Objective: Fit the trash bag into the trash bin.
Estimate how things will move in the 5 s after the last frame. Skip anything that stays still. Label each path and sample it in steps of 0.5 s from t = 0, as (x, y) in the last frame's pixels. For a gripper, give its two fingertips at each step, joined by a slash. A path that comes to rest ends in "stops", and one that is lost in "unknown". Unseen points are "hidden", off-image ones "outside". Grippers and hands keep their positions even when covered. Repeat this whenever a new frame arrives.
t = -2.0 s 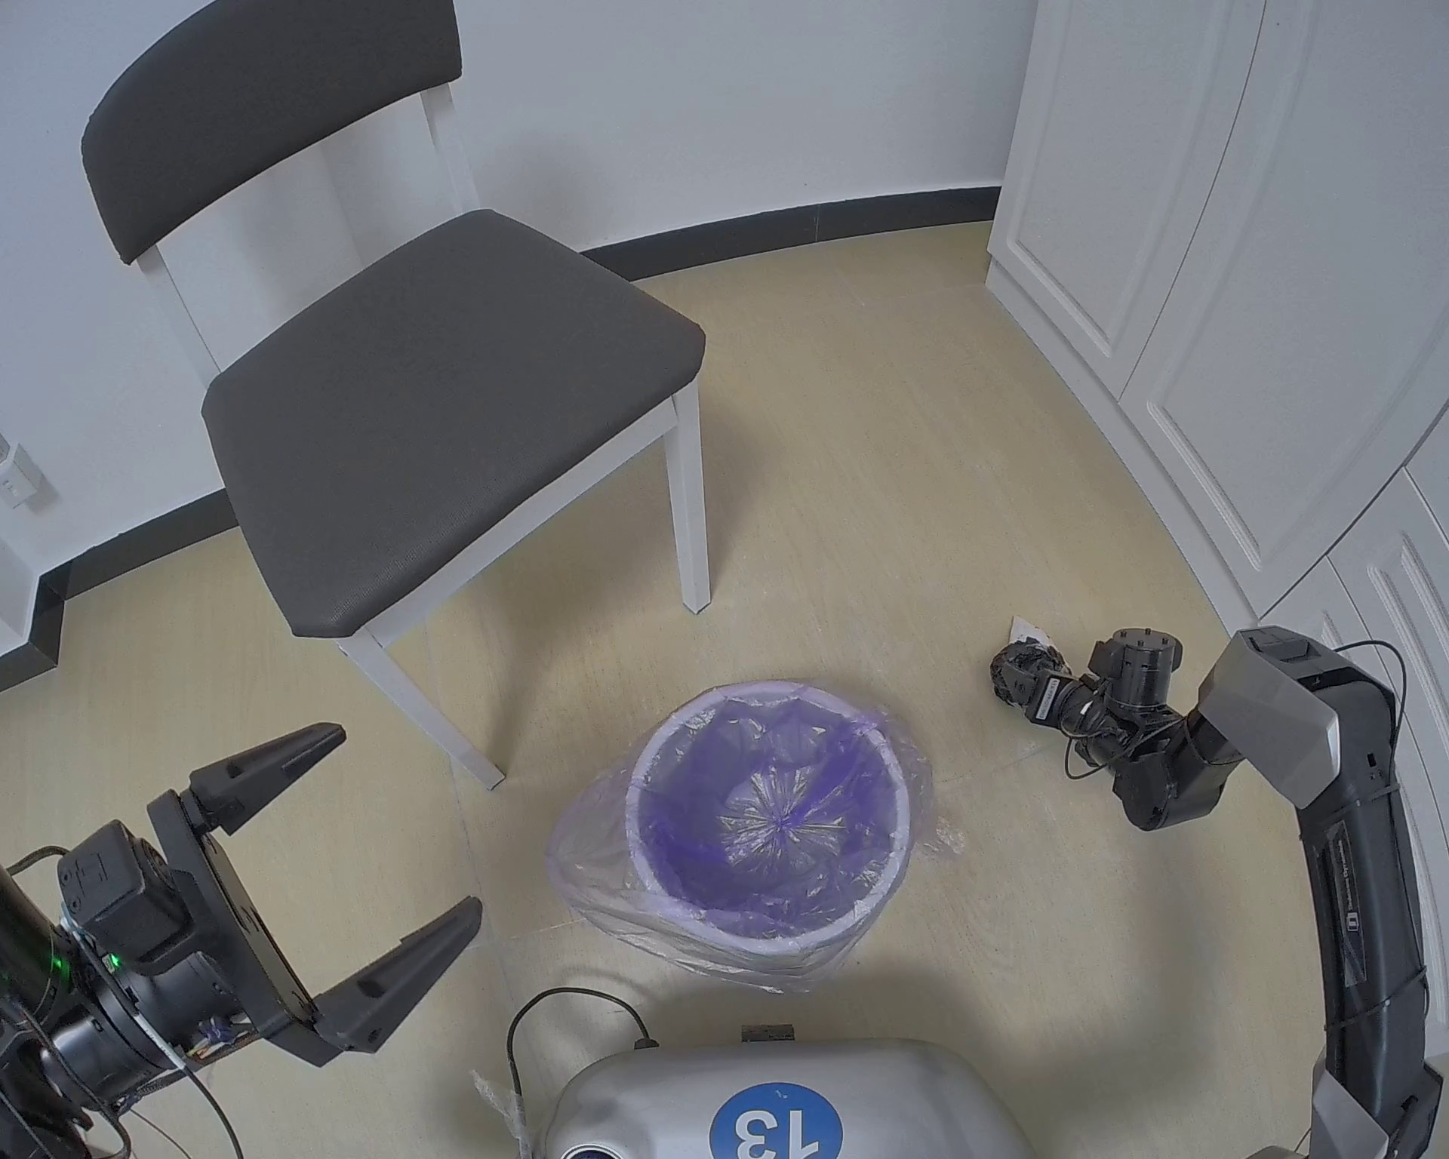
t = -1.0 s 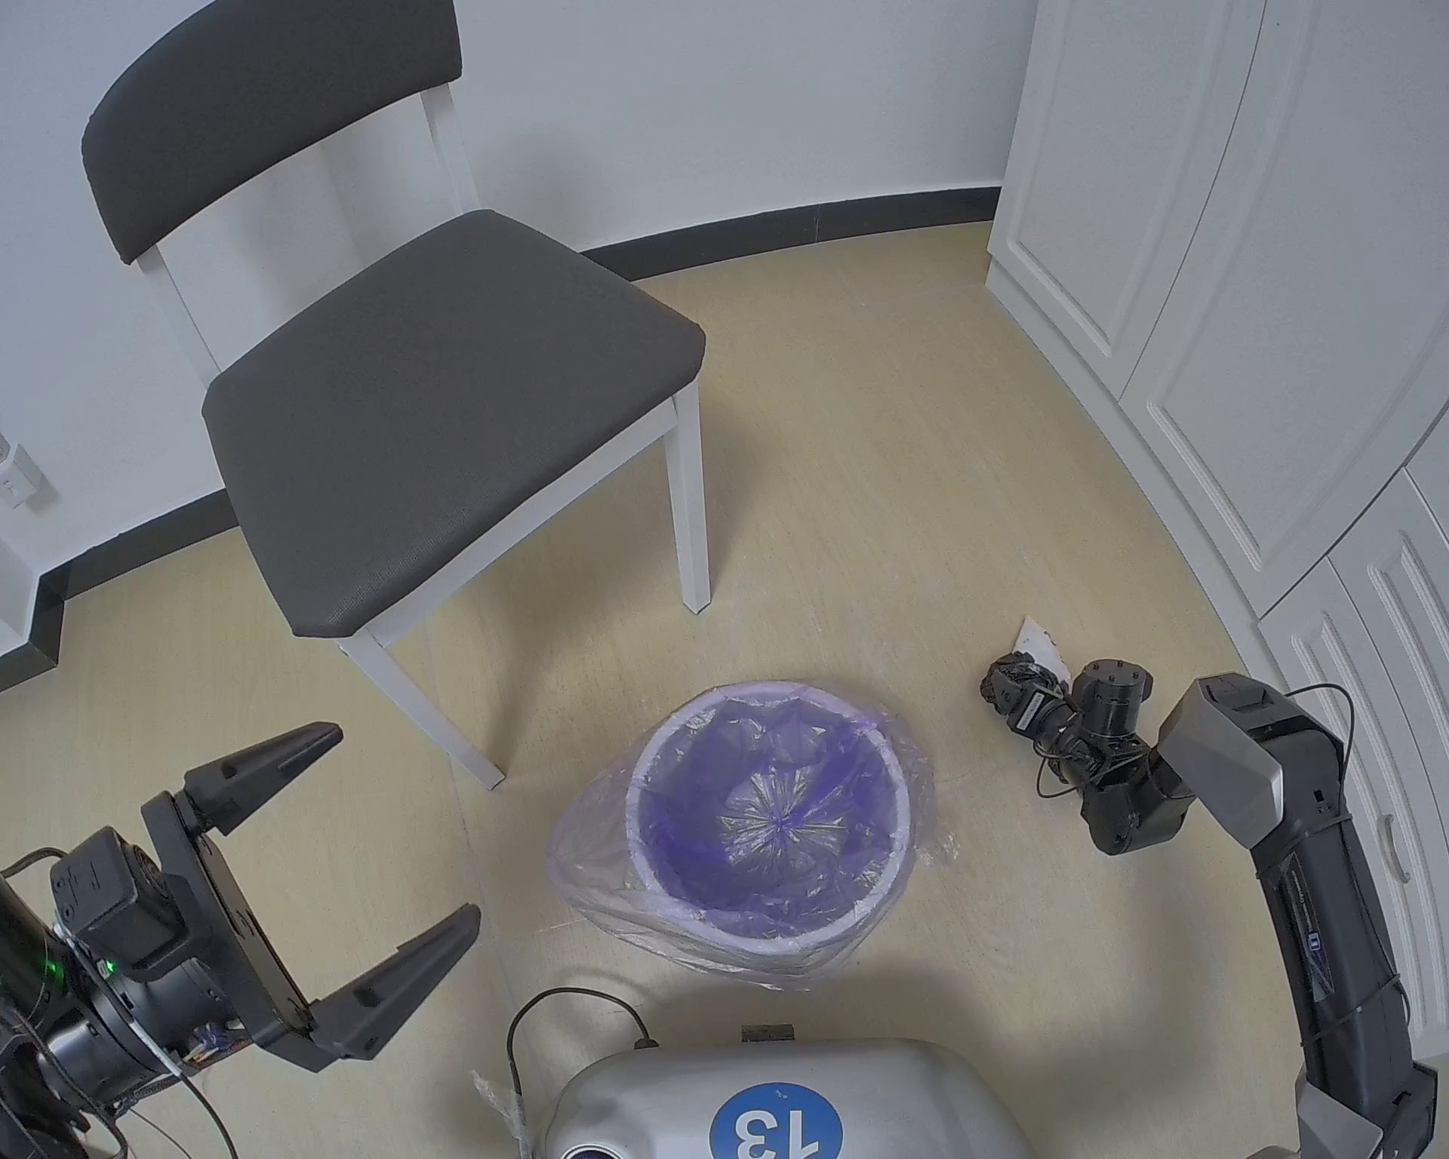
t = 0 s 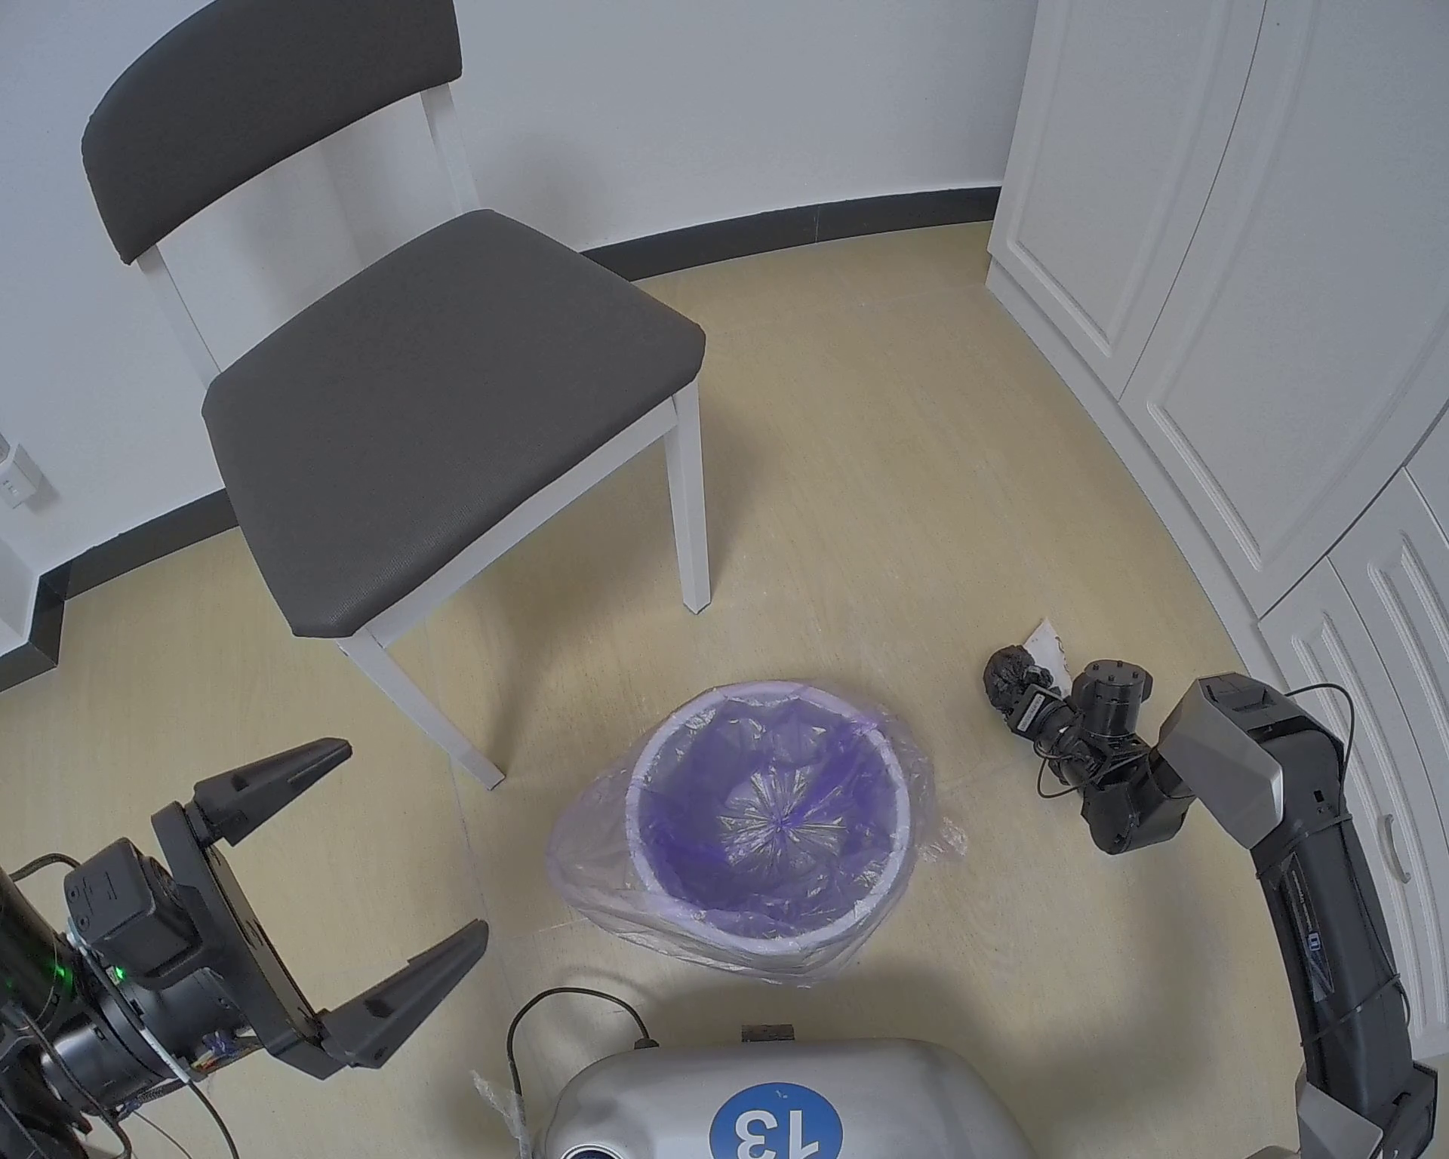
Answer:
crumpled black plastic bag: (1017, 681) (1014, 553) (1010, 424) (897, 551) (756, 741) (723, 829) (762, 847) (764, 836) (764, 803) (774, 778) (780, 765)
white plastic packet: (1044, 656) (1038, 525) (1031, 393) (921, 511) (784, 691) (749, 774) (781, 793) (782, 793) hidden hidden hidden
robot's left gripper: (352, 761)/(484, 942) (351, 761)/(483, 947) (351, 764)/(482, 939) (361, 777)/(484, 919) (377, 794)/(497, 923) (385, 806)/(503, 932) stops
robot's right gripper: (1028, 687)/(1031, 689) (1055, 597)/(1059, 598) (1059, 409)/(1063, 412) (741, 617)/(748, 617) (699, 847)/(705, 845) (760, 833)/(765, 831) (786, 842)/(792, 840) (770, 843)/(776, 842) (791, 792)/(797, 793) (776, 767)/(781, 769) (805, 746)/(809, 748)

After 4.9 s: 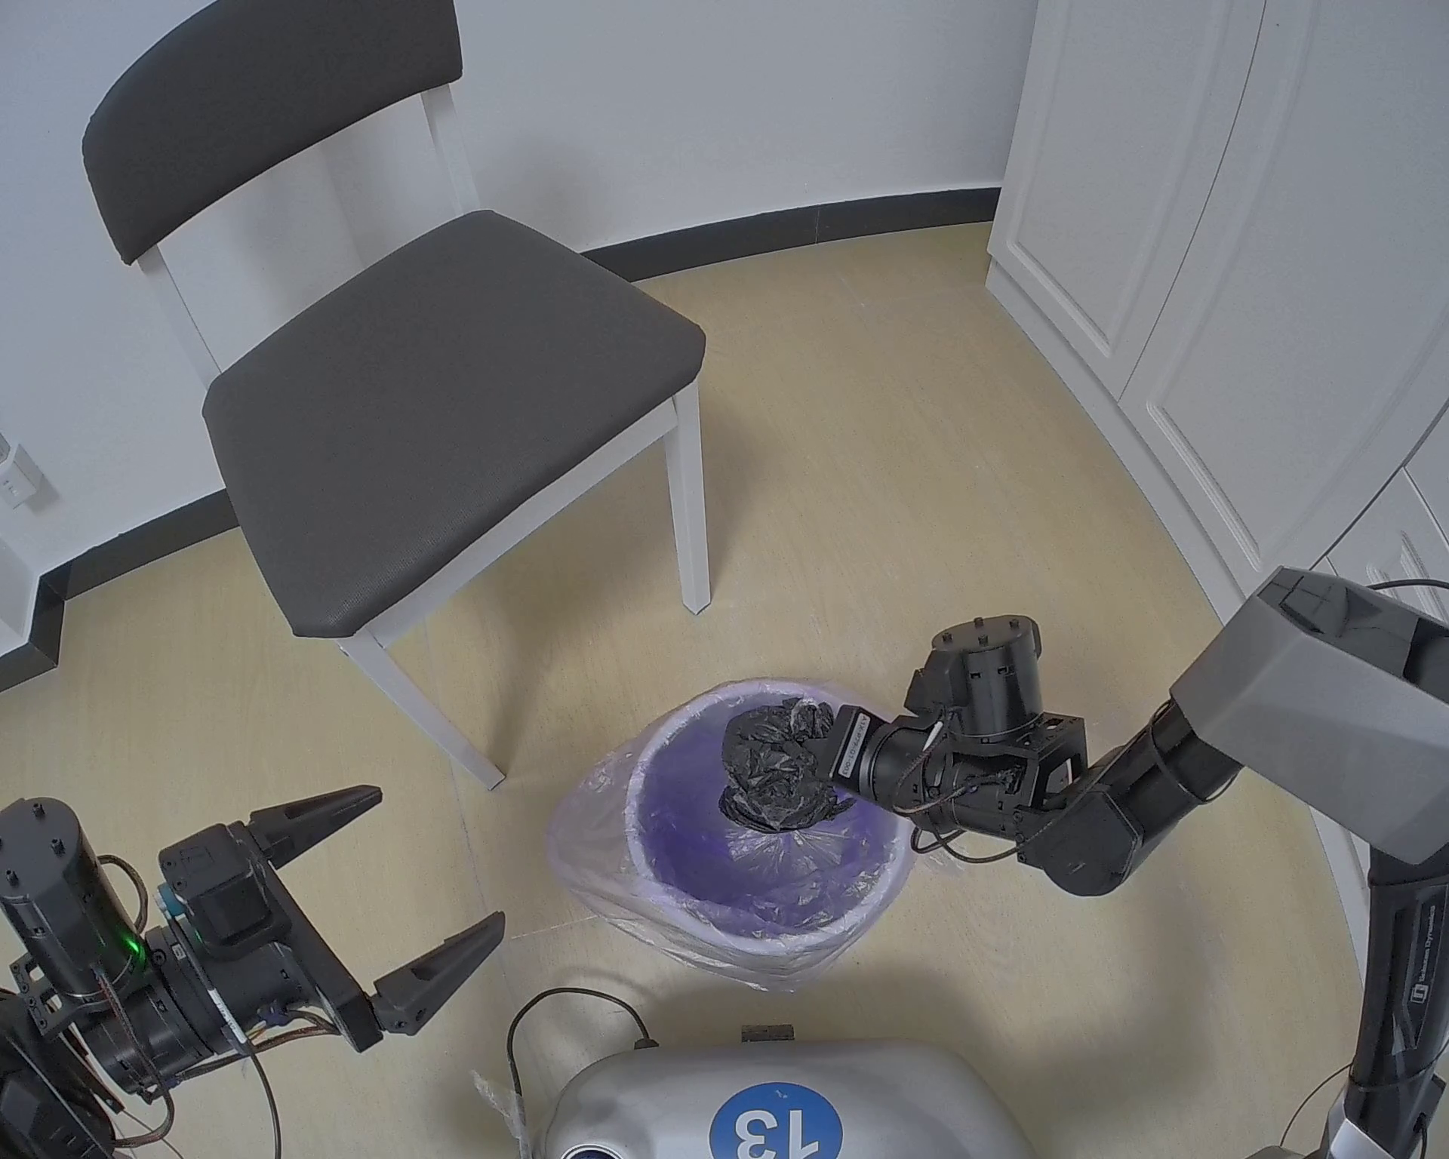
translucent purple trash bag: (749, 831) (749, 831) (749, 831) (754, 827) (764, 819) stops
crumpled black plastic bag: (781, 765) (771, 766) (758, 778) (755, 811) (747, 854) (743, 876) stops
robot's left gripper: (384, 805)/(502, 932) (387, 807)/(505, 935) (387, 807)/(505, 935) (389, 809)/(507, 937) (394, 815)/(511, 940) (419, 835)/(533, 944) (510, 807)/(621, 857) (577, 809)/(688, 827) (596, 796)/(709, 814) (628, 812)/(650, 816) (573, 848)/(578, 849)
robot's right gripper: (806, 746)/(810, 748) (783, 752)/(787, 755) (777, 755)/(781, 757) (732, 729)/(818, 775) (791, 766)/(887, 762) (930, 784)/(1013, 727) (937, 738)/(1020, 732) (939, 730)/(1023, 727) stops

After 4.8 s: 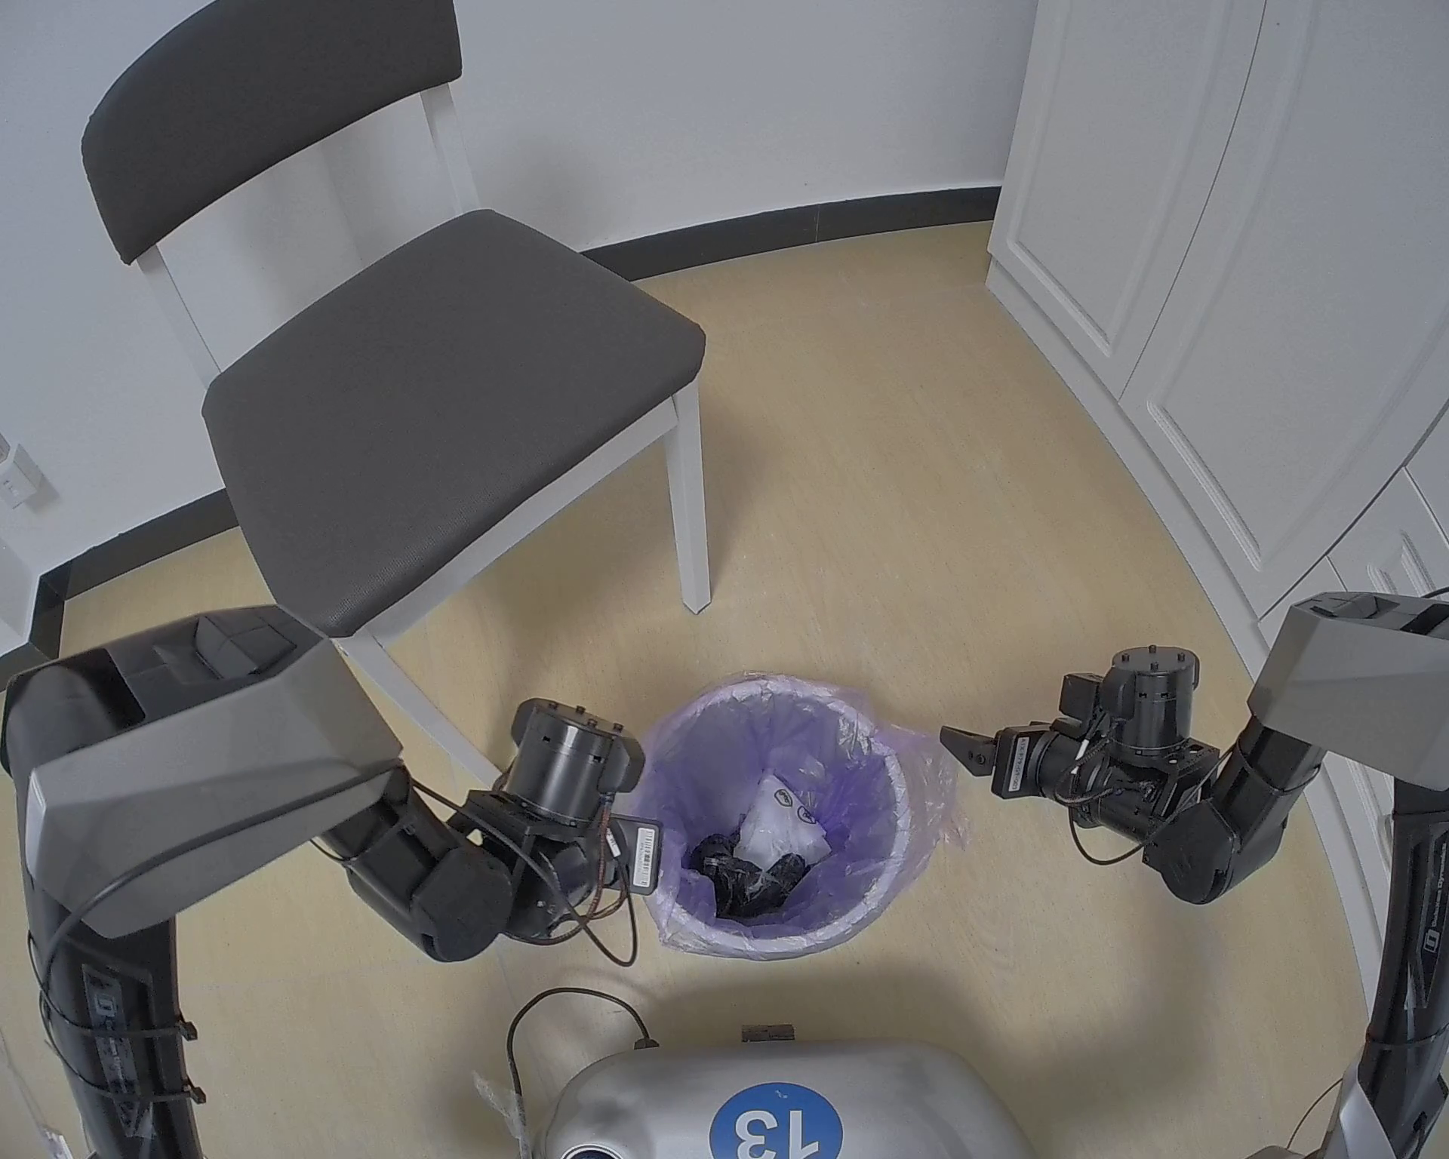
white plastic packet: (781, 826) (768, 825) (752, 825) (738, 826) (738, 826) (738, 826) (738, 826) (765, 828) stops
robot's left gripper: (604, 832)/(609, 833) (578, 863)/(583, 864) (553, 856)/(557, 857) (579, 813)/(583, 815) (590, 812)/(595, 814) (596, 817)/(601, 819) (594, 811)/(598, 813) (595, 802)/(600, 803) (604, 808)/(608, 809) (592, 808)/(596, 809) (564, 803)/(616, 822)
robot's right gripper: (945, 728)/(1029, 726) (937, 738)/(1021, 732) (935, 760)/(1017, 751) (931, 742)/(1010, 737) (897, 740)/(966, 754) (875, 736)/(934, 760) (908, 739)/(911, 741) (908, 762)/(911, 763) (903, 752)/(906, 753) (916, 771)/(920, 771) (894, 773)/(946, 774)

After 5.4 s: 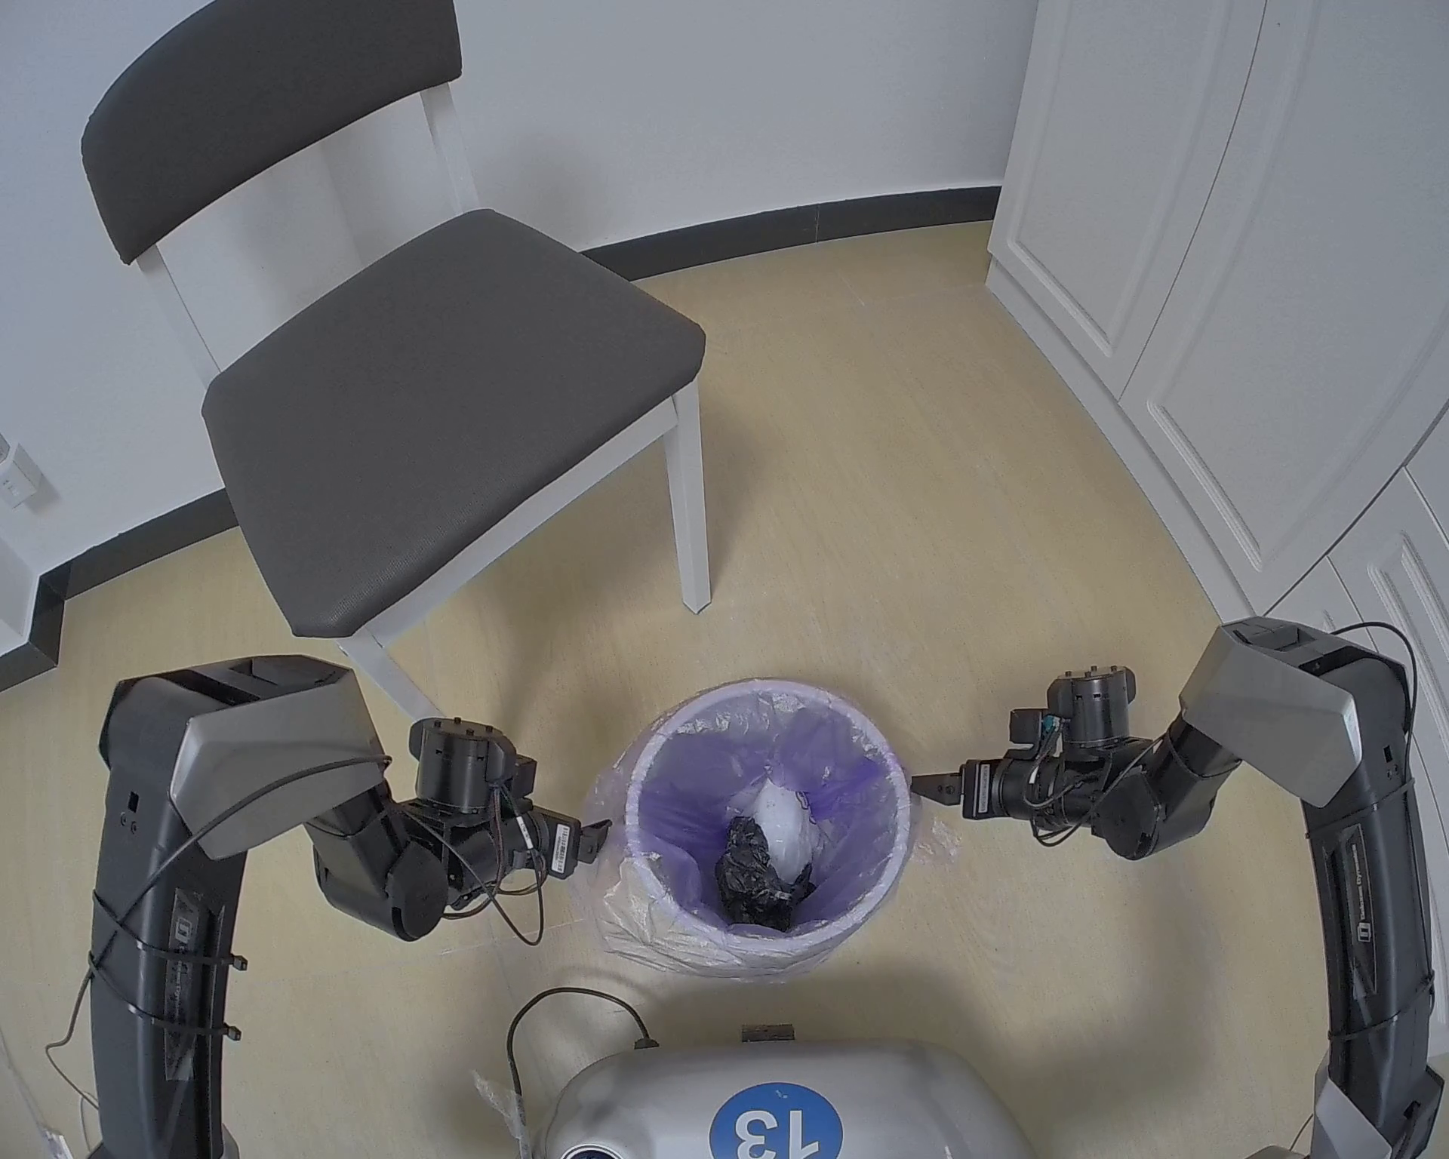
robot's left gripper: (511, 800)/(601, 831) (470, 783)/(561, 809) (495, 786)/(585, 815) (534, 786)/(621, 817) (478, 775)/(572, 813) (426, 742)/(529, 792) (455, 690)/(573, 744) (403, 507)/(540, 554) (161, 350)/(282, 356) outside/(73, 236) outside
robot's right gripper: (913, 782)/(981, 778) (958, 776)/(1026, 774) (947, 758)/(1017, 755) (884, 756)/(956, 745) (932, 748)/(1004, 737) (987, 700)/(1065, 689) (1008, 619)/(1093, 607) (1066, 447)/(1154, 448) (1117, 328)/(1215, 355) (1397, 161)/outside outside

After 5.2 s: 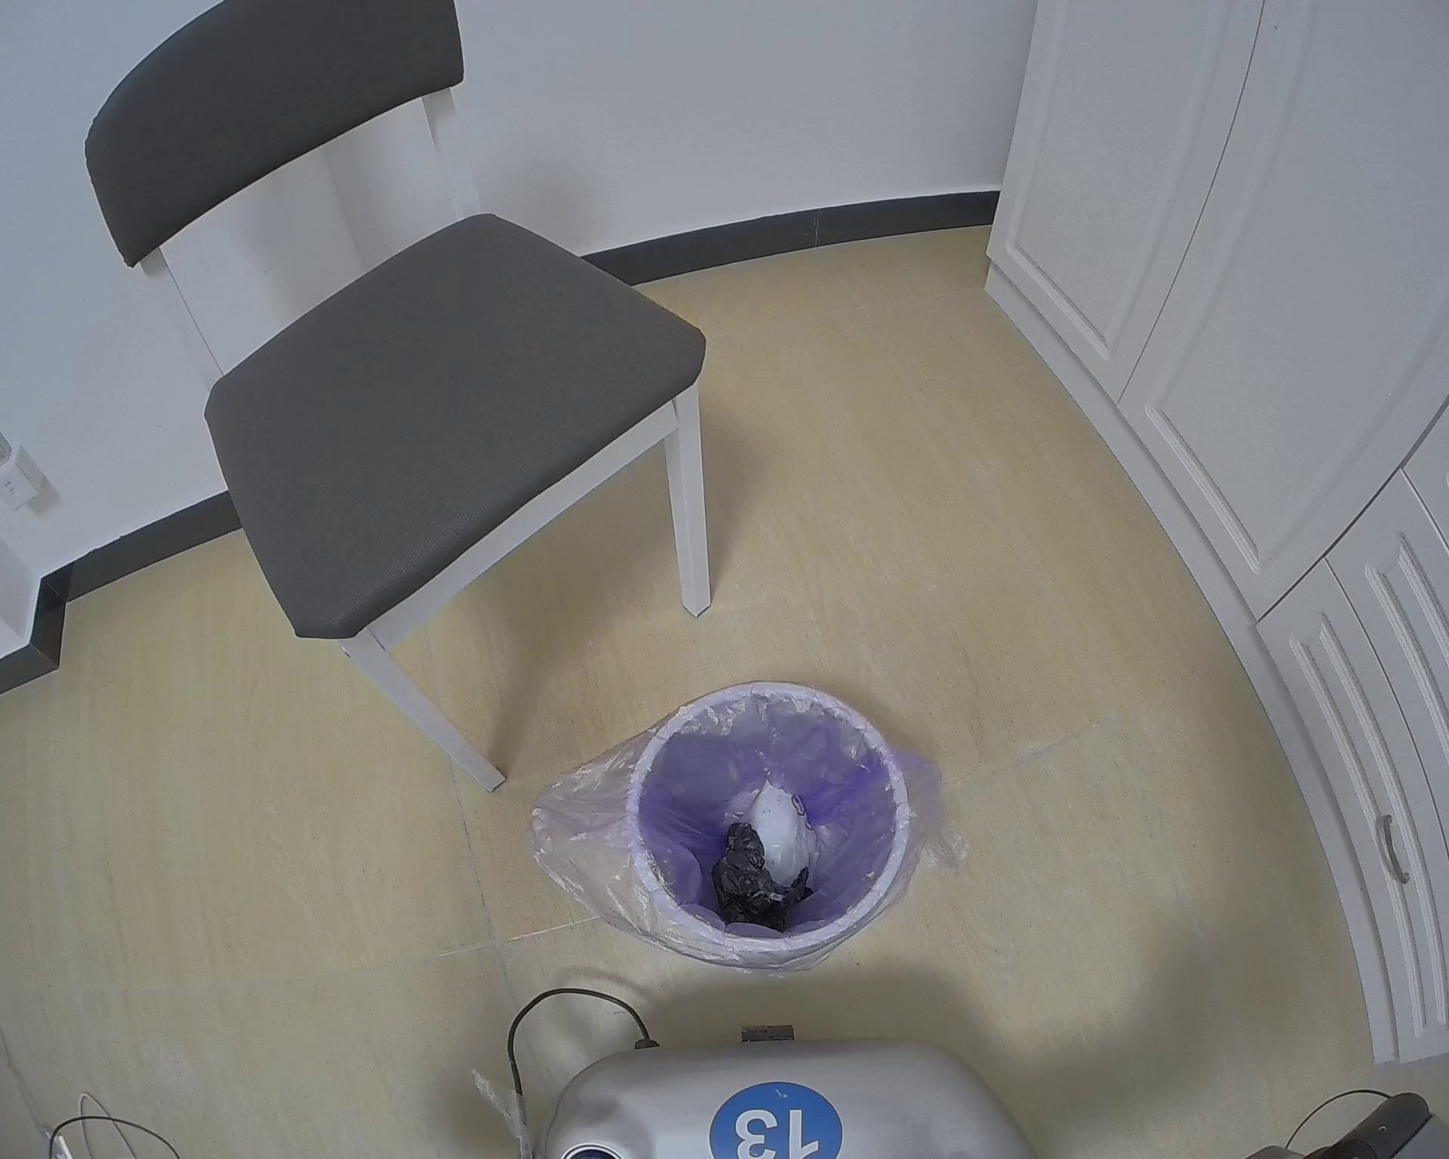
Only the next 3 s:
robot's left gripper: outside outside outside outside/(53, 970) (83, 975)/(191, 1036) stops
robot's right gripper: outside outside outside (1416, 945)/outside (1347, 1009)/(1418, 923) (1377, 964)/(1442, 911) (1354, 995)/(1420, 923)

